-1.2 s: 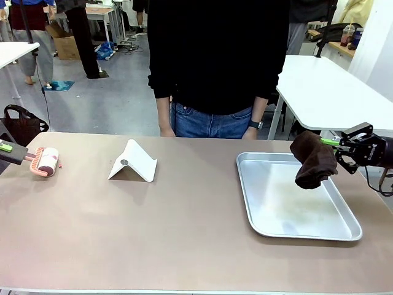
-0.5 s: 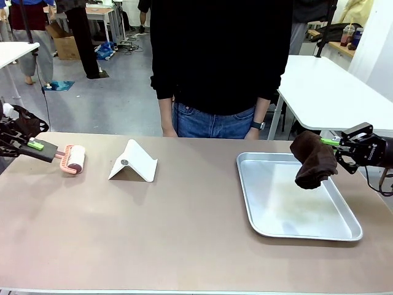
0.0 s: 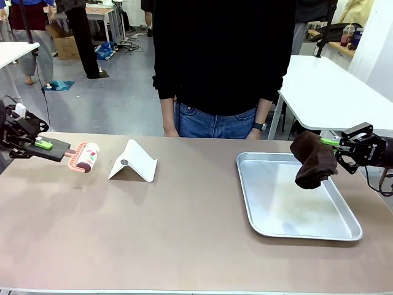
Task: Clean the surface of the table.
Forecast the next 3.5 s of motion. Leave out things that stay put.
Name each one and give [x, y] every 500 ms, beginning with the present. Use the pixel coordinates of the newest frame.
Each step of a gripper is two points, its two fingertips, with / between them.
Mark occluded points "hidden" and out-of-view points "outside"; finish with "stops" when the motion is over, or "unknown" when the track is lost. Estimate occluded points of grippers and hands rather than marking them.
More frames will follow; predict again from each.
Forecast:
pink lint roller with dark handle: [67, 153] [32, 147] [7, 147] [4, 150] [5, 150] [5, 149] [45, 128] [78, 119]
dark brown cloth: [314, 160] [314, 160] [314, 160] [314, 160] [314, 160] [313, 160] [273, 149] [235, 153]
robot's left gripper: [50, 148]/[49, 153] outside/[0, 137] outside outside outside outside [15, 122]/[18, 129] [82, 111]/[81, 118]
robot's right gripper: [320, 146]/[321, 143] [320, 146]/[322, 143] [320, 146]/[322, 143] [321, 146]/[322, 143] [321, 146]/[322, 143] [320, 146]/[321, 143] [283, 134]/[283, 130] [220, 149]/[219, 146]

